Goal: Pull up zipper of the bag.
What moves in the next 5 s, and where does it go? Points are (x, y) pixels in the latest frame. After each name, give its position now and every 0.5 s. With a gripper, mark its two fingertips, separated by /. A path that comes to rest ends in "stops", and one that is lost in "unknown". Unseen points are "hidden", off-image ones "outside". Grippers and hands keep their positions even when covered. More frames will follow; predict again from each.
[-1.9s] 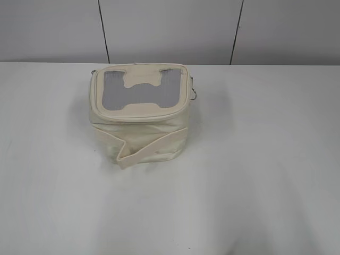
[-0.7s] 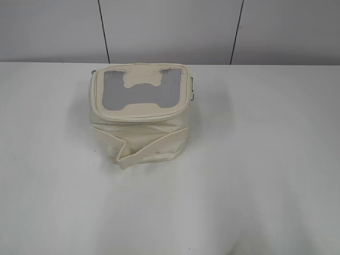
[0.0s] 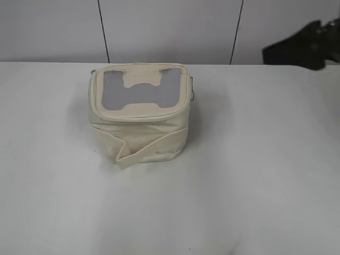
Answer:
robot's left gripper: outside outside outside outside (30, 17)/(34, 15) (62, 74)/(68, 85) (88, 83)/(94, 94) (89, 77)/(95, 88) (86, 71)/(96, 87) (83, 75)/(91, 94) (87, 75)/(95, 93)
robot's right gripper: (269, 57)/(288, 52) (143, 29)/(155, 25) (113, 66)/(124, 60) (117, 73)/(118, 72) stops

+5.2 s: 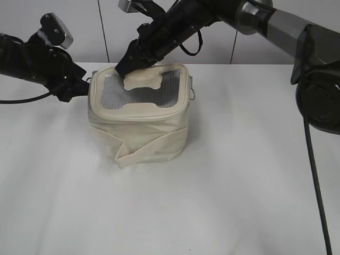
metal ring zipper pull: (91, 79) (92, 78) (88, 79) (82, 80) (76, 86) (75, 96) (85, 111) (132, 133) (136, 134) stops
robot's left gripper: (88, 75)/(96, 90) (102, 82)/(105, 87) (96, 89)/(96, 89) (85, 92)/(85, 92) (72, 99)/(72, 99) (77, 110)/(77, 110) (76, 134)/(76, 134) (140, 146)/(140, 146) (115, 136)/(122, 143) (97, 42)/(109, 45) (154, 51)/(160, 59)
robot's right gripper: (118, 73)/(119, 72) (118, 73)/(119, 73) (117, 73)/(119, 73) (117, 73)/(118, 72) (116, 71)/(117, 71) (116, 71)/(117, 71) (116, 70)/(117, 70) (117, 69)/(118, 69) (133, 58)/(145, 60) (195, 30)/(205, 34) (213, 80)/(224, 82)

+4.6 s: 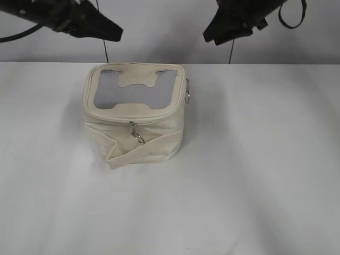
metal ring zipper pull: (137, 133) (137, 134) (138, 132) (138, 132) (139, 131) (139, 131) (139, 131) (140, 130) (144, 125) (140, 123) (140, 127)
metal ring zipper pull: (188, 91) (189, 92) (189, 94) (188, 94) (188, 94) (188, 94) (188, 95) (194, 98) (161, 122) (145, 124) (151, 128)
robot's left gripper: (112, 35)/(122, 39) (157, 56)/(162, 64) (155, 72)/(159, 77) (157, 74)/(157, 74) (157, 73)/(158, 74) (157, 73)/(158, 74) (157, 73)/(158, 74) (157, 73)/(158, 73) (158, 69)/(159, 69) (160, 68)/(162, 69) (141, 52)/(147, 53)
robot's right gripper: (204, 38)/(213, 42) (211, 86)/(225, 89) (208, 87)/(224, 88) (199, 98)/(215, 94) (186, 100)/(202, 95) (184, 107)/(200, 102) (182, 100)/(186, 98) (195, 106)/(195, 106) (159, 142)/(159, 142) (125, 136)/(127, 136) (177, 146)/(198, 142)

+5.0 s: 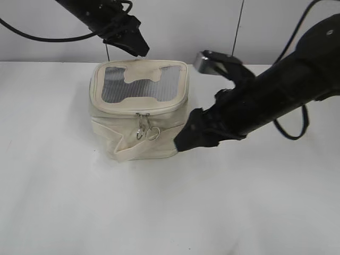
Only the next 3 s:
robot's left gripper: (141, 52)/(147, 53) (89, 56)/(99, 57) outside outside stops
robot's right gripper: (177, 146)/(198, 142) (262, 169)/(289, 162) outside outside stops

